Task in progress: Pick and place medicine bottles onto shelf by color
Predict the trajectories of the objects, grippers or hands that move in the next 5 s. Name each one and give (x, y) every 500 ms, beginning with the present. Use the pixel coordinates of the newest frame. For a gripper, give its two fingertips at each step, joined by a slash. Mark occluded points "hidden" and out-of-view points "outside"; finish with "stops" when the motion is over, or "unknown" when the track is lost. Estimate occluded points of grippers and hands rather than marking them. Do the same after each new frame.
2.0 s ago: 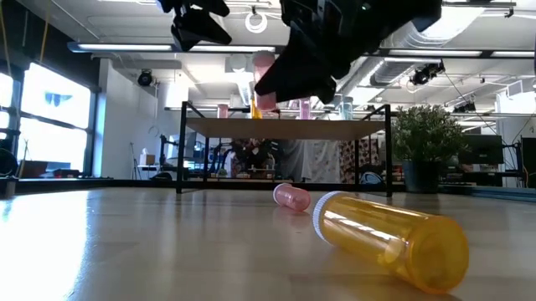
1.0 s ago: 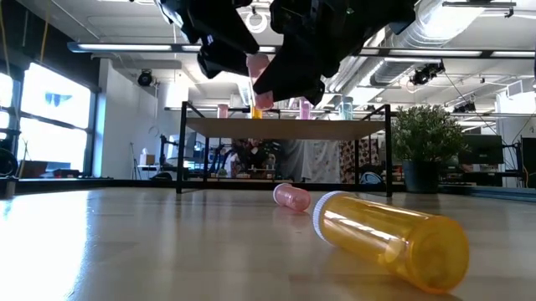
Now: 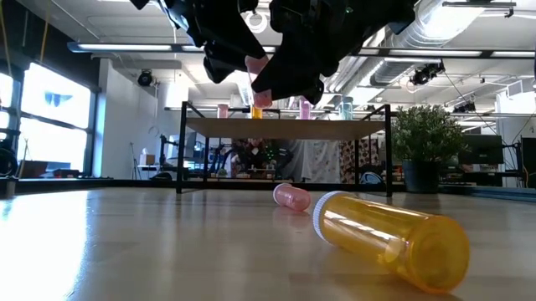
pink medicine bottle: (259, 81) (259, 81) (245, 94) (236, 89) (224, 84) (213, 84) (216, 102) (217, 106) stops
robot's left gripper: (265, 70)/(265, 58) (265, 69)/(264, 57) (253, 82)/(252, 72) (245, 80)/(246, 73) (225, 72)/(228, 68) (213, 77)/(216, 74) (218, 94)/(221, 91) (217, 98)/(220, 96) (219, 100)/(222, 98) stops
robot's right gripper: (255, 91)/(257, 99) (255, 91)/(257, 99) (259, 83)/(263, 100) (275, 53)/(280, 72) (291, 38)/(298, 54) (300, 49)/(308, 61) (302, 53)/(311, 64) stops

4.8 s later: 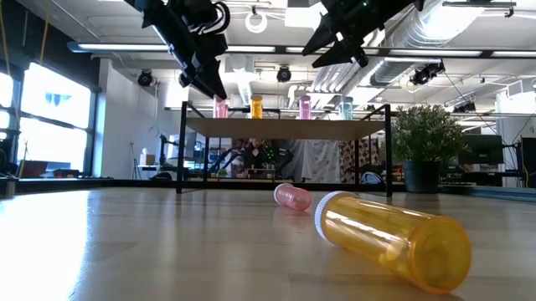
robot's left gripper: (220, 101)/(224, 98) (216, 103)/(223, 100) (213, 85)/(220, 81) (187, 36)/(191, 22) (125, 25)/outside outside outside outside outside outside outside
robot's right gripper: (303, 55)/(312, 66) (303, 56)/(312, 67) (303, 56)/(312, 67) (306, 56)/(315, 68) (306, 49)/(314, 63) (306, 44)/(313, 60) (304, 33)/(310, 51) (305, 17)/(310, 39) (309, 11)/(313, 34) (311, 14)/(314, 36) (310, 17)/(315, 38)

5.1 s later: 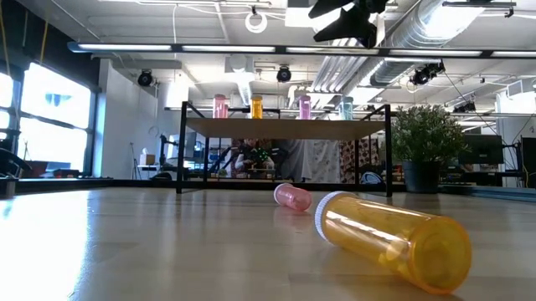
robot's left gripper: outside outside outside outside outside outside outside outside outside outside (167, 65)/(158, 50)
robot's right gripper: (309, 19)/(315, 40) (309, 21)/(315, 40) (309, 21)/(314, 40) (309, 21)/(314, 40) (309, 21)/(314, 40) (309, 21)/(314, 40) (309, 21)/(314, 40) (309, 21)/(314, 40) (309, 21)/(314, 40) outside/(319, 20) outside/(315, 7)

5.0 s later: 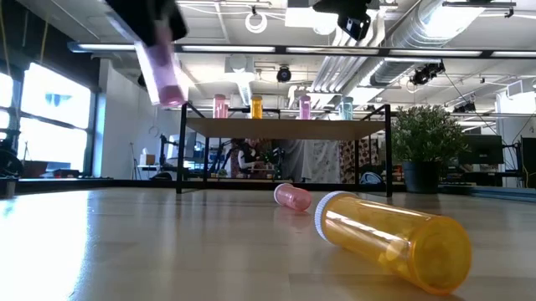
purple medicine bottle: (159, 60) (263, 38) (278, 31) (294, 25) (305, 21) (306, 17) (307, 17) (308, 19) (309, 20) (312, 19) (316, 14)
robot's left gripper: (167, 65)/(158, 50) (264, 36)/(260, 29) (293, 22)/(288, 19) (299, 18)/(294, 18) (301, 18)/(295, 18) (300, 19)/(295, 20) (303, 17)/(296, 19) (307, 13)/(301, 16) (308, 12)/(301, 17) (303, 19)/(297, 24) (288, 21)/(284, 26)
robot's right gripper: outside/(315, 7) outside/(315, 3) outside/(304, 22) (303, 7)/(301, 34) (302, 15)/(300, 37) (303, 18)/(302, 32) (306, 14)/(304, 29) (310, 6)/(308, 23) (308, 8)/(307, 24) (304, 23)/(304, 37) (301, 29)/(303, 41)

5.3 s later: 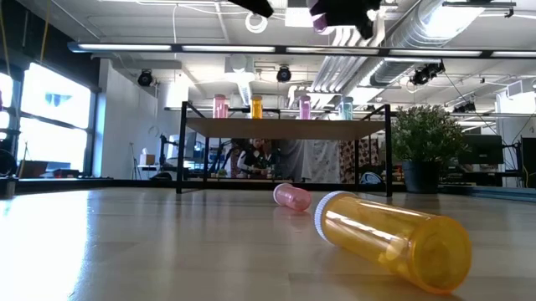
purple medicine bottle: (318, 11) hidden (341, 57) (322, 85) (307, 97) (306, 102) stops
robot's left gripper: (273, 15)/(271, 17) (251, 12)/(253, 11) (247, 21)/(249, 20) (245, 24)/(248, 24) stops
robot's right gripper: (311, 16)/(313, 24) (343, 28)/(348, 32) (338, 56)/(342, 62) (314, 91)/(320, 94) (299, 102)/(306, 105) (301, 108)/(308, 110) (300, 108)/(307, 110) (300, 112)/(307, 114) stops

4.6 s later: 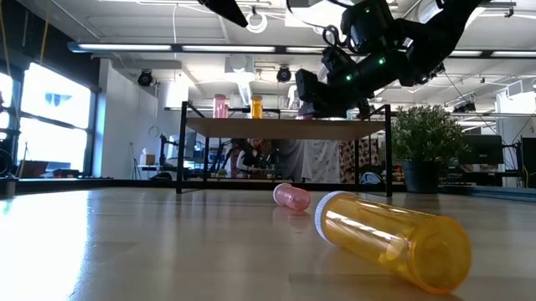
robot's left gripper: (244, 25)/(246, 26) (244, 25)/(246, 26) (244, 26)/(246, 26) (244, 25)/(246, 26) (244, 25)/(246, 26) (244, 25)/(246, 26) (246, 26)/(248, 24) (249, 42)/(250, 33) (251, 46)/(254, 36) (249, 49)/(252, 39) (247, 51)/(250, 42)
robot's right gripper: (299, 114)/(308, 117) (298, 111)/(310, 114) (302, 98)/(314, 102) (300, 97)/(312, 101) (299, 90)/(310, 94) (301, 82)/(313, 86) (310, 45)/(320, 51) (315, 24)/(323, 30) (305, 30)/(313, 40) (298, 38)/(306, 52) (284, 38)/(292, 51)

